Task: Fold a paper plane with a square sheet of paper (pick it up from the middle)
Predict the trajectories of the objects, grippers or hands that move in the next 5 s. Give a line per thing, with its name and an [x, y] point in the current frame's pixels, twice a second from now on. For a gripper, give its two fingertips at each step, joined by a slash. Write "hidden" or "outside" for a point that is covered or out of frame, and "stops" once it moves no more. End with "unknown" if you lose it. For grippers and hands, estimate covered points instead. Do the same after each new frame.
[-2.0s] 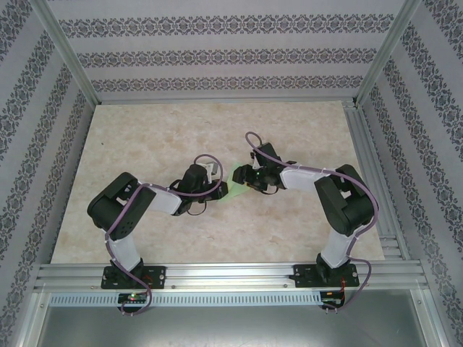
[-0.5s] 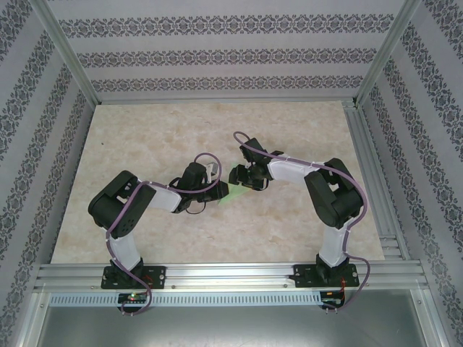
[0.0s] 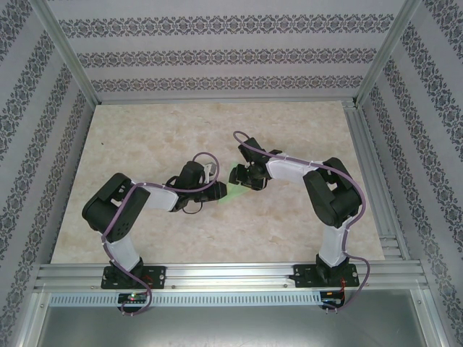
robot's left gripper: [224, 192]/[227, 191] [223, 197]/[225, 196] [221, 201]/[222, 201] [218, 195]/[221, 194] [222, 194]/[226, 194] [226, 189]/[230, 189] [228, 191]/[230, 191] stops

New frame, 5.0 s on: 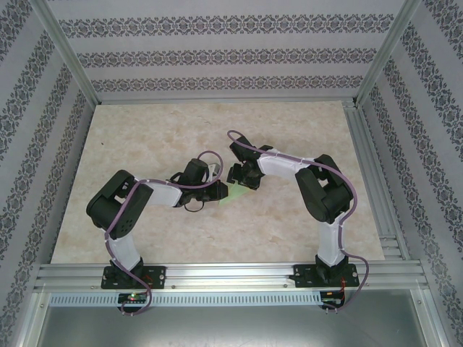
robot's right gripper: [233, 184]/[247, 188] [233, 184]/[247, 188] [233, 184]/[247, 188] [232, 184]/[247, 188] [232, 184]/[247, 188] [232, 184]/[247, 188] [230, 181]/[246, 185] [232, 167]/[239, 168] [228, 182]/[230, 183] stops

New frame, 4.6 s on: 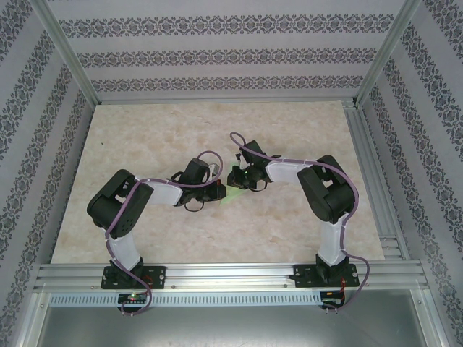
robot's left gripper: [225, 194]/[226, 194] [226, 192]/[228, 192] [227, 196]/[230, 195] [225, 198]/[227, 197] [223, 198]/[225, 198] [222, 203]/[225, 202] [224, 197]/[227, 197] [223, 199]/[225, 199] [221, 202]/[223, 201] [218, 206]/[220, 205] [220, 193]/[221, 193]

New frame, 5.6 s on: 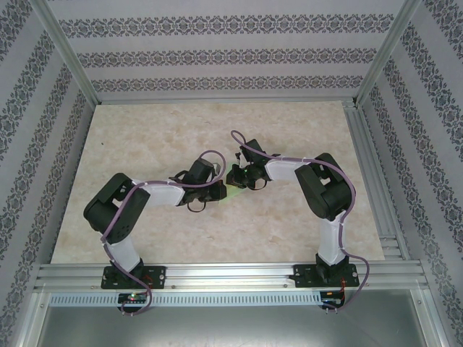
robot's right gripper: [227, 185]/[228, 185] [227, 184]/[229, 184] [233, 178]/[234, 179] [241, 165]/[243, 166] [232, 179]/[233, 179] [236, 174]/[238, 174] [253, 158]/[255, 159] [236, 159]/[240, 160] [229, 177]/[230, 177] [237, 169]/[238, 170] [242, 162]/[243, 163]

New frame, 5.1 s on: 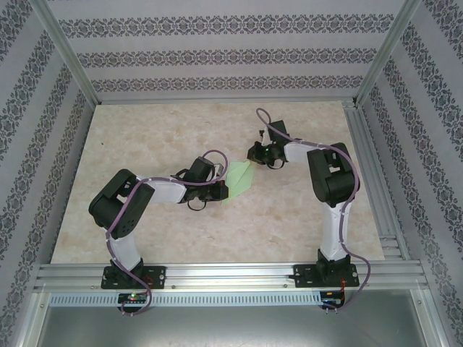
robot's left gripper: [227, 196]/[227, 196] [227, 195]/[228, 195] [227, 196]/[228, 195] [230, 189]/[234, 188] [229, 195]/[231, 195] [229, 198]/[232, 198] [229, 197]/[231, 197] [224, 205]/[225, 205] [220, 204]/[223, 203] [217, 189]/[226, 186] [216, 189]/[225, 186]
robot's right gripper: [247, 157]/[248, 158] [240, 157]/[242, 158] [233, 180]/[234, 180] [231, 180]/[232, 180] [230, 180]/[232, 180] [232, 182]/[235, 183] [229, 184]/[231, 185] [229, 185]/[232, 186] [228, 182]/[234, 184] [238, 171]/[246, 175] [233, 175]/[239, 178]

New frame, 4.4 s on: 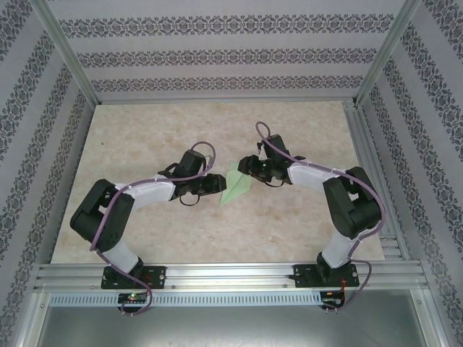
light green folded paper: [237, 181] [236, 181] [235, 180] [231, 160] [227, 155] [225, 153] [214, 153] [198, 164] [200, 176] [207, 178] [209, 177]
robot's left gripper: [216, 189]/[225, 186] [216, 189]/[224, 186] [213, 187]/[222, 182] [207, 177]/[221, 168] [216, 166]/[222, 161] [219, 161]/[220, 160] [214, 165]/[215, 164] [191, 163]/[192, 163] [196, 178]/[201, 179] [203, 180]/[217, 181] [169, 188]/[186, 180]
robot's right gripper: [238, 169]/[247, 174] [235, 175]/[241, 178] [231, 172]/[231, 172] [230, 150]/[230, 151] [225, 148]/[225, 148] [224, 148]/[225, 148] [236, 145]/[246, 150] [256, 151]/[273, 155] [262, 154]/[279, 159] [255, 159]/[273, 164] [201, 177]/[219, 175]

